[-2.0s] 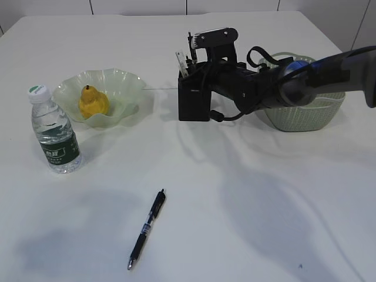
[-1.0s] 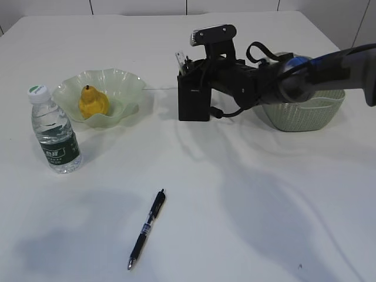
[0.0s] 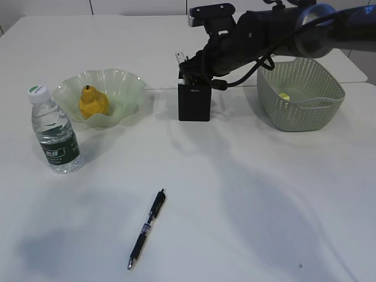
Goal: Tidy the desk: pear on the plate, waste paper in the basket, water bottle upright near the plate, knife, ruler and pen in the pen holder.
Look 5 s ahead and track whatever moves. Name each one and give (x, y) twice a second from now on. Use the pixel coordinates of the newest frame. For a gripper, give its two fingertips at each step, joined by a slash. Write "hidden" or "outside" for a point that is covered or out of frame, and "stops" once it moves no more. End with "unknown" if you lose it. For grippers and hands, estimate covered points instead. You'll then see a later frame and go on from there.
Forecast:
robot's right gripper: (196, 73)/(203, 71) (196, 66)/(204, 65) (192, 108)/(204, 110) (168, 128)/(187, 130) (134, 146)/(170, 155) (142, 166)/(177, 170) (138, 195)/(172, 198) (141, 207)/(175, 209) (141, 209)/(174, 211) (135, 217)/(169, 221) (136, 214)/(169, 217)

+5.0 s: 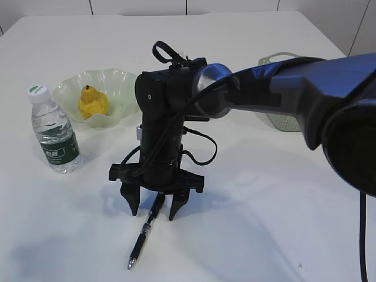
black pen: (147, 229) (147, 229) (147, 229) (147, 229) (149, 228) (149, 228) (154, 229) (159, 230) (163, 227) (161, 216) (157, 189)
robot's right gripper: (136, 213)/(169, 217) (138, 212)/(171, 215) (141, 215)/(174, 218) (142, 215)/(175, 217) (152, 212)/(184, 212) (150, 214)/(182, 215) (154, 215)/(177, 216) (160, 214)/(172, 215) (163, 210)/(173, 211) (164, 209)/(174, 209) (149, 177)/(159, 176)

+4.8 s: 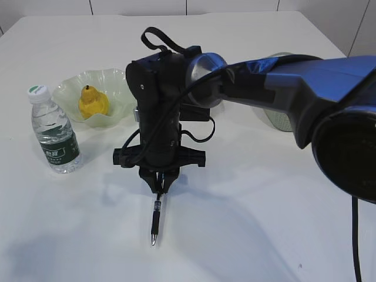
black pen: (158, 204) (156, 167) (157, 141) (159, 123) (160, 100) (159, 69) (159, 40) (166, 28) (169, 32) (174, 23) (186, 19)
robot's right gripper: (155, 189)/(165, 189) (148, 152)/(157, 151) (148, 129)/(157, 126) (150, 113)/(159, 110) (153, 74)/(163, 71) (152, 43)/(162, 39) (142, 18)/(151, 13) outside (152, 8)/(160, 3) (160, 12)/(168, 8) outside

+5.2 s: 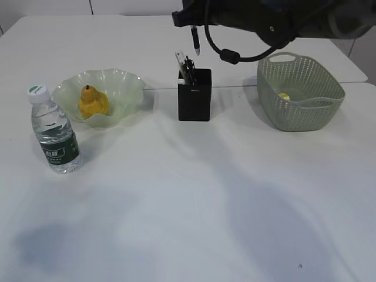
black pen: (193, 22) (196, 31) (199, 39) (199, 52) (201, 62) (197, 75) (194, 86) stops
robot's right gripper: (184, 3)/outside (184, 17)/(191, 14) (195, 29)/(202, 26) (195, 42)/(202, 40) (199, 52)/(206, 50) (191, 59)/(202, 55) (197, 32)/(209, 28) outside (226, 66)/(233, 52) (233, 56)/(245, 47) (256, 89)/(269, 81)

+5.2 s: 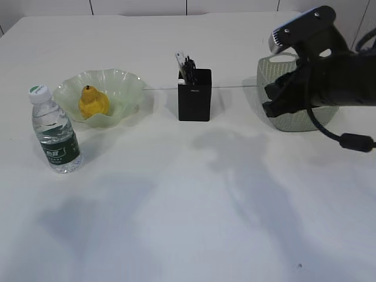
robot's right gripper: (266, 92)/(280, 83) (296, 82)/(313, 72) (324, 90)/(343, 80) (345, 84)/(362, 68) outside outside outside outside outside outside outside

